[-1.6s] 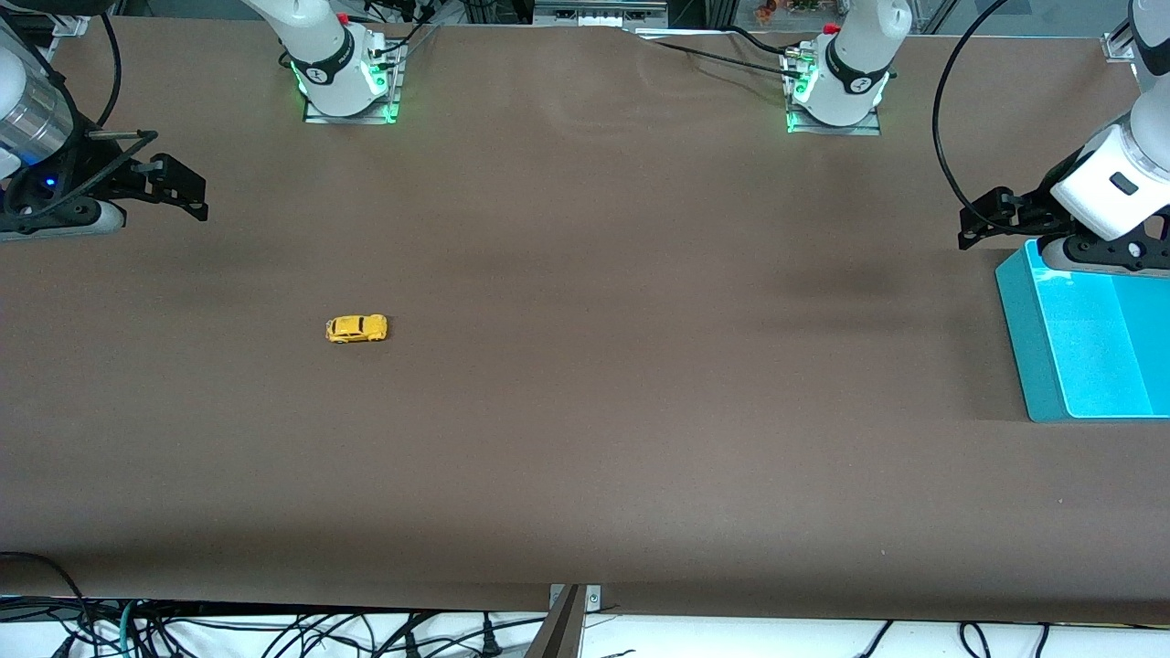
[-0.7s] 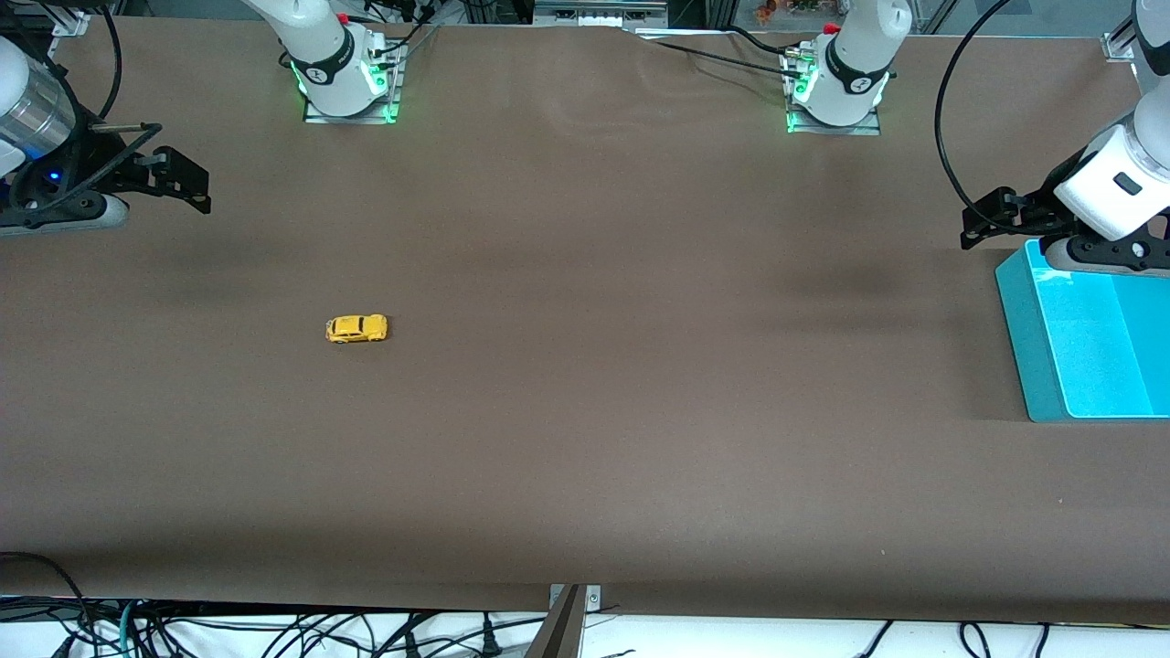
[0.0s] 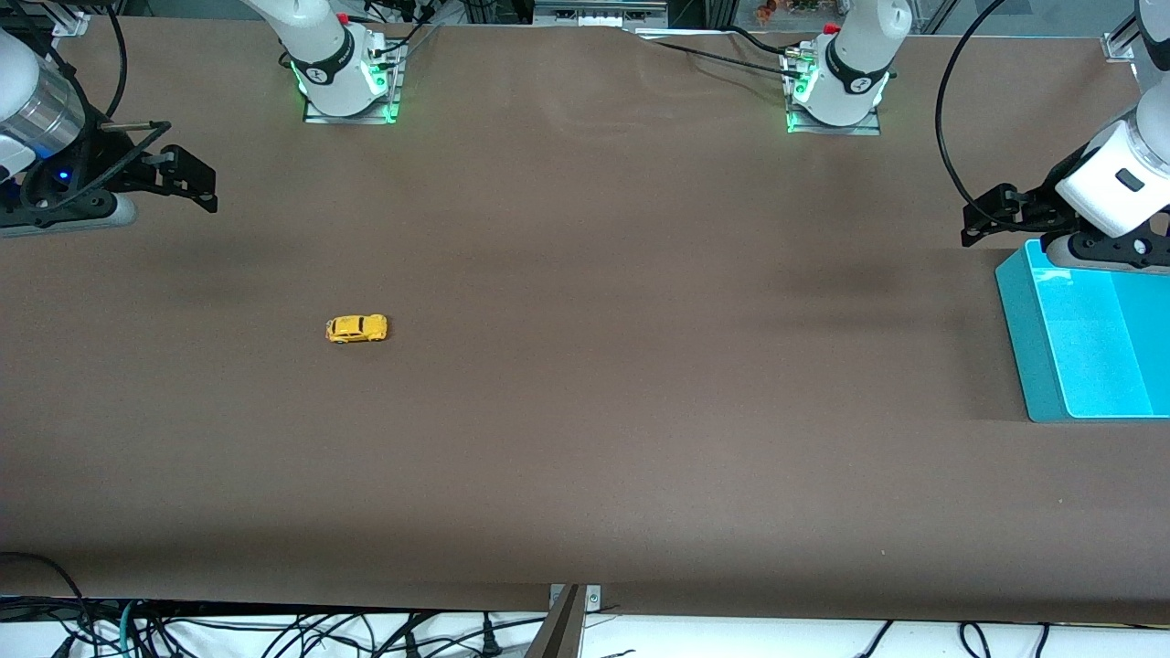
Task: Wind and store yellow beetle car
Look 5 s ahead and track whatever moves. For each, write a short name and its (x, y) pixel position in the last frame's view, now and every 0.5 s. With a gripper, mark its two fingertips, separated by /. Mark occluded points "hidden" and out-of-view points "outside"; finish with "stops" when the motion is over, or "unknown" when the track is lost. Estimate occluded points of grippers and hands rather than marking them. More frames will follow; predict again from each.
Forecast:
robot's right gripper: (136, 214)/(211, 206) (136, 214)/(211, 206) (136, 214)/(211, 206) (141, 214)/(215, 207) (155, 219)/(227, 211) (207, 242)/(273, 232) (243, 261)/(305, 242) (276, 289)/(321, 250) (318, 332)/(342, 284) (347, 346)/(360, 300) (354, 347)/(361, 302)

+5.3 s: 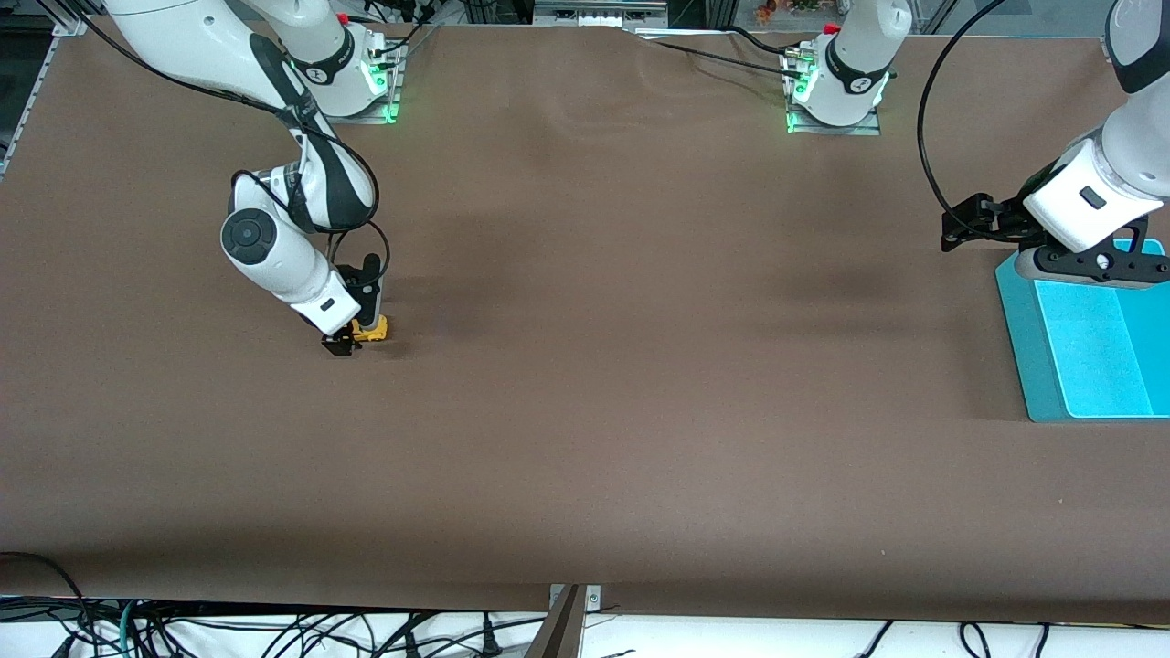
yellow beetle toy car: (358, 329) (362, 328) (365, 328) (370, 328) (366, 330) (346, 333) (315, 333) (284, 331) (278, 327) (317, 325) (496, 322)
robot's right gripper: (356, 347)/(362, 302) (353, 346)/(357, 309) (356, 340)/(358, 319) (369, 342)/(372, 321) (367, 343)/(370, 321) (342, 345)/(344, 324) (310, 347)/(311, 326) (276, 344)/(277, 323) (270, 339)/(272, 315) (263, 353)/(266, 305) (231, 376)/(244, 321)

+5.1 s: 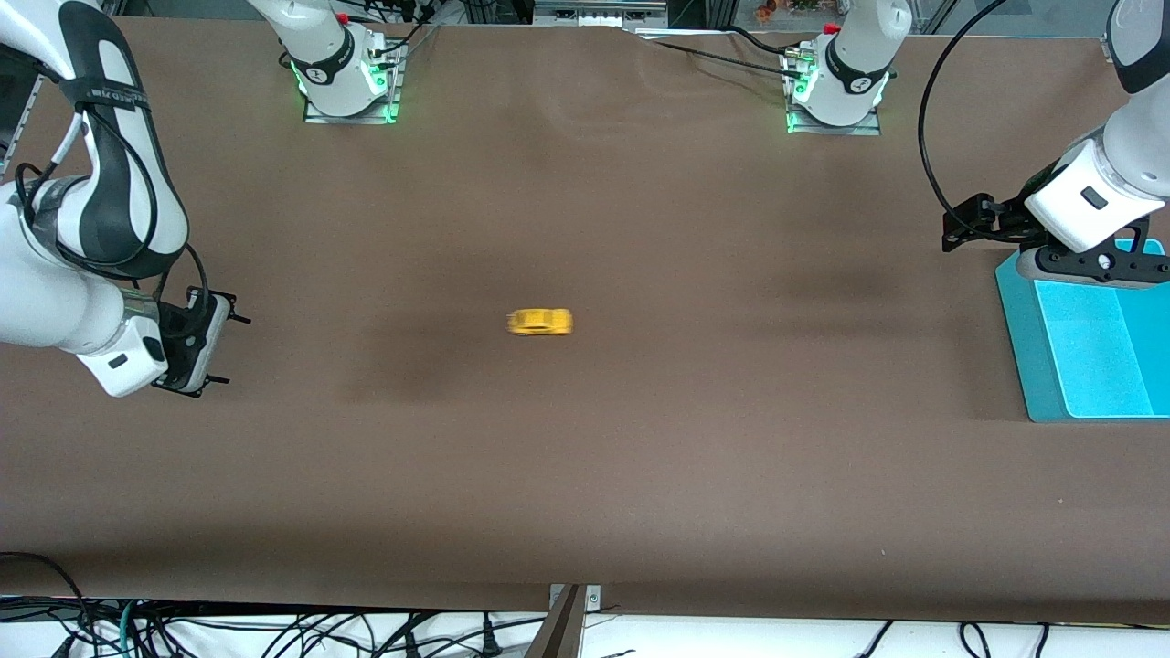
yellow beetle toy car: (539, 322) (766, 318) (908, 316) (959, 315) (978, 314) stops
robot's left gripper: (948, 243)/(1018, 251) (949, 243)/(1018, 251) (949, 243)/(1018, 251) (950, 243)/(1020, 250) (949, 220)/(1017, 228) (967, 215)/(1032, 231) (976, 228)/(1026, 262) (983, 254)/(1020, 298) (985, 276)/(1007, 325) (974, 270)/(985, 317) (974, 290)/(982, 335)
robot's right gripper: (225, 378)/(245, 324) (212, 361)/(263, 317) (207, 303)/(272, 274) (156, 256)/(231, 237) (144, 214)/(219, 203) (140, 215)/(213, 206) (137, 215)/(211, 205) stops

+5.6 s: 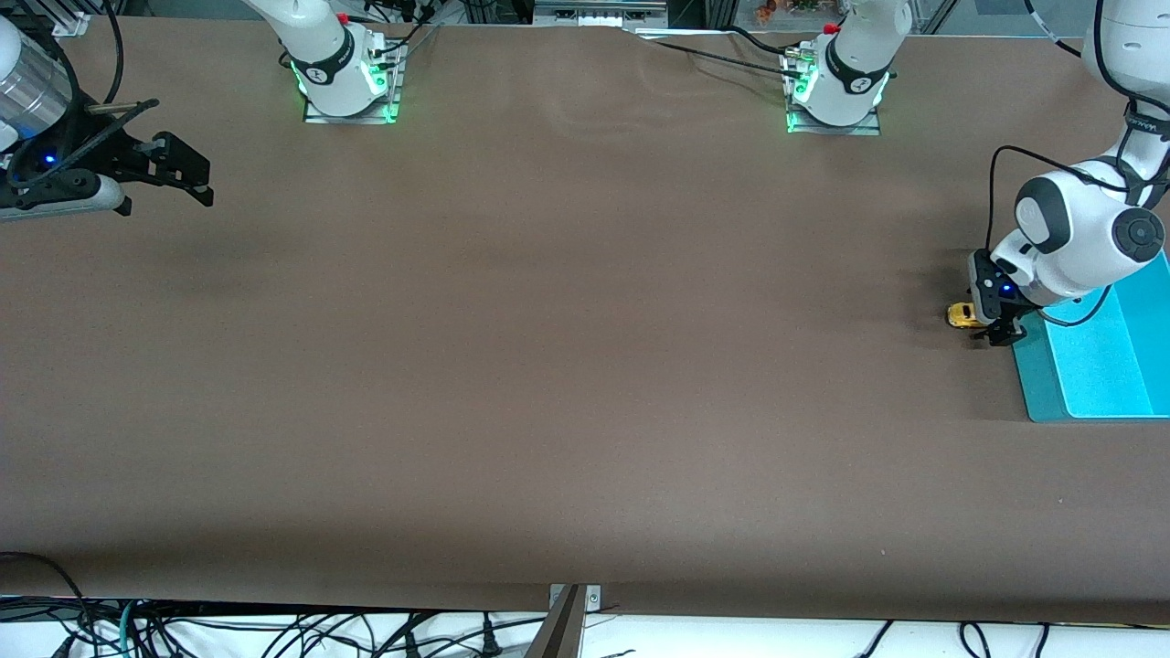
yellow beetle toy car: (978, 314) (969, 317) (958, 322) (977, 316) (1018, 302) (1058, 288) (1072, 282) (1069, 283) (1069, 283) (1069, 283) hidden
robot's left gripper: (972, 294)/(978, 335) (970, 305)/(974, 328) (932, 312)/(936, 337) (992, 311)/(996, 339) (1086, 279)/(1090, 307) (1076, 277)/(1079, 302) (1069, 271)/(1070, 302) (1109, 263)/(1109, 311) (1135, 247)/(1143, 303) (1048, 258)/(1070, 313) (974, 250)/(1017, 298)

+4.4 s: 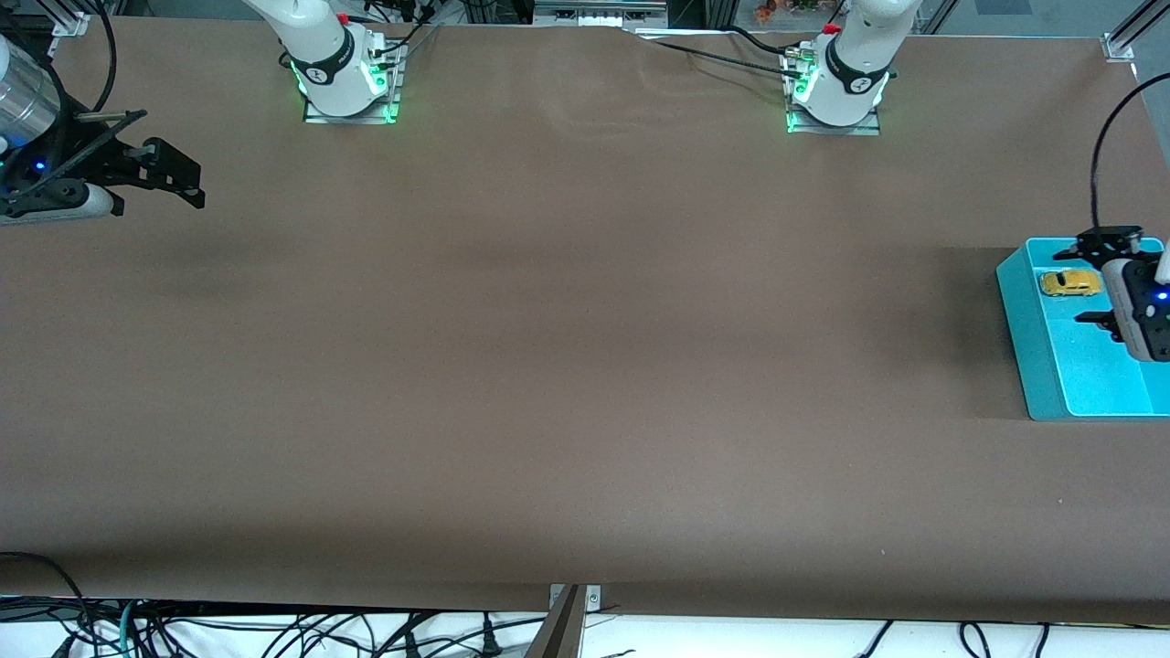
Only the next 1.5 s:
robot's left gripper: (1059, 257)/(1078, 313) (987, 255)/(1026, 304) (907, 203)/(970, 237) (941, 224)/(1011, 237)

